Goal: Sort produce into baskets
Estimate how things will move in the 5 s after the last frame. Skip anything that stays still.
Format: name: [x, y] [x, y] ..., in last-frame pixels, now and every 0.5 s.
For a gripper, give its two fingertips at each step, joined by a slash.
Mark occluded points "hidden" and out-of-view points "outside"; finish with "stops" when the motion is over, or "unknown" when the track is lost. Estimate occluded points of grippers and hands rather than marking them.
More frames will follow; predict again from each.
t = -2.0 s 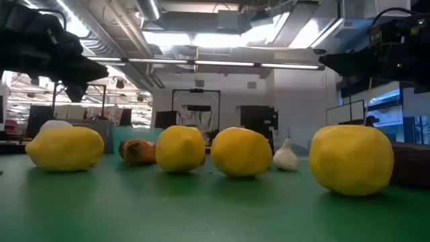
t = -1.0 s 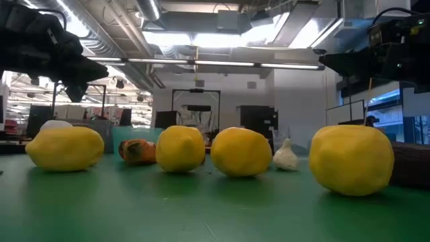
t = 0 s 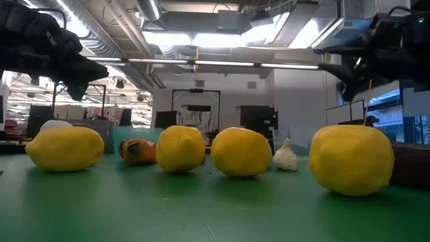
small purple sweet potato: hidden hidden hidden hidden hidden hidden hidden hidden [418, 152] [421, 144] [379, 98]
robot's left gripper: [108, 73]/[107, 70] [113, 80]/[114, 77] [115, 54]/[115, 51] outside outside [137, 3]/[137, 0] [134, 2]/outside [139, 19]/outside [139, 27]/outside stops
robot's right gripper: [320, 54]/[316, 67] [316, 59]/[314, 72] [320, 14]/[315, 28] [326, 6]/[326, 19] [337, 29]/[339, 41] [341, 60]/[337, 70] [402, 71]/[406, 92] outside outside outside [389, 103]/[414, 107]

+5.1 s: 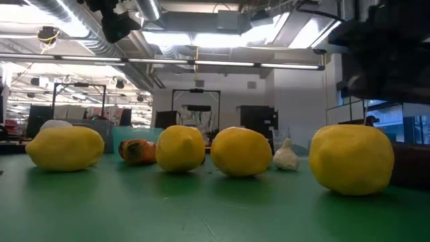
small purple sweet potato: [368, 87] [341, 100] [344, 114] hidden hidden hidden hidden hidden hidden hidden hidden
robot's left gripper: [139, 28]/outside [139, 28]/outside [141, 31]/[135, 5] [141, 31]/[136, 5] stops
robot's right gripper: [369, 98]/[388, 101] [328, 100]/[341, 102] [333, 116]/[345, 116] [331, 125]/[344, 125] [331, 126]/[345, 125] [319, 120]/[337, 121] [294, 90]/[306, 99] [353, 52]/[363, 71] outside/[426, 119] [416, 116]/[415, 135] outside

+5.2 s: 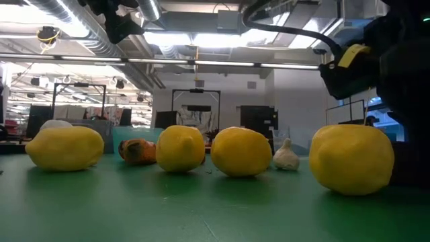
large purple sweet potato: [408, 165] [375, 136] [364, 159] [366, 159] [365, 159] [364, 159] [364, 159] [335, 149] [289, 129] [257, 99] [294, 95]
robot's left gripper: [143, 32]/[137, 8] [143, 32]/[137, 8] [140, 30]/[133, 6] [133, 37]/[127, 15] [134, 40]/[129, 19] [134, 39]/[129, 19] [135, 40]/[129, 20] [135, 40]/[129, 21] stops
robot's right gripper: outside [393, 160]/[396, 162] [322, 113]/[329, 117] [328, 112]/[342, 123] [404, 113]/[416, 130] [407, 183]/[419, 178] [421, 185]/[424, 184] [364, 160]/[369, 160] [299, 148]/[302, 147] [260, 106]/[264, 107] [300, 101]/[305, 100]

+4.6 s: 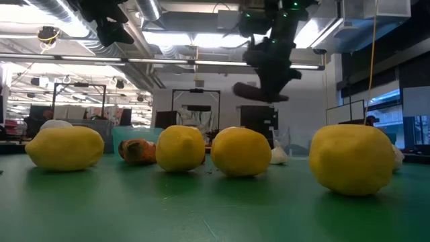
large purple sweet potato: [259, 93] [303, 95] [343, 102] hidden hidden hidden hidden hidden hidden hidden hidden
robot's right gripper: [265, 102]/[269, 103] [307, 101]/[312, 101] [346, 110]/[352, 109] [353, 127]/[360, 126] [357, 136]/[365, 135] [359, 142]/[368, 141] [350, 142]/[367, 141] [341, 130]/[356, 129] [313, 119]/[326, 122] [342, 101]/[360, 110] [369, 118]/[398, 126]

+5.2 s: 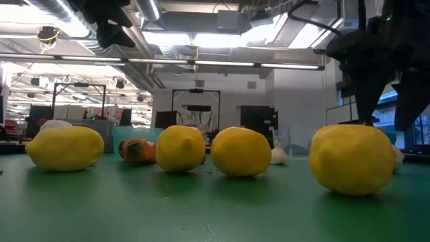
white garlic bulb: [388, 157] [388, 157] [388, 157] [374, 142] [356, 123] [322, 108] [301, 109] [307, 122] [307, 133] [308, 144] [308, 148]
robot's right gripper: [362, 122]/[399, 131] [365, 148]/[400, 151] [354, 161]/[388, 162] [368, 163]/[388, 163] [350, 147]/[369, 149] [291, 96]/[305, 99] [297, 111]/[308, 110] [301, 128]/[312, 128] [298, 127]/[314, 128] [278, 112]/[294, 116] [288, 104]/[307, 107]

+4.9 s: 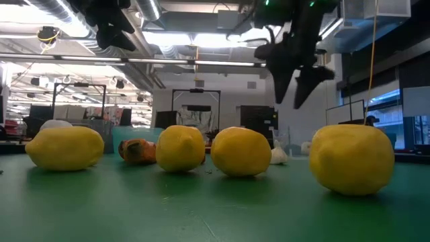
small garlic piece: hidden hidden hidden hidden hidden [309, 132] [286, 106] [299, 107] [298, 117] [297, 136] [296, 149]
robot's right gripper: [279, 104]/[296, 109] [314, 112]/[341, 116] [313, 142]/[343, 149] [318, 167]/[348, 172] [330, 167]/[345, 168] [296, 137]/[312, 139] [274, 107]/[284, 107] [294, 114]/[303, 113] [291, 127]/[299, 126] [289, 127]/[301, 126] [265, 108]/[275, 111]

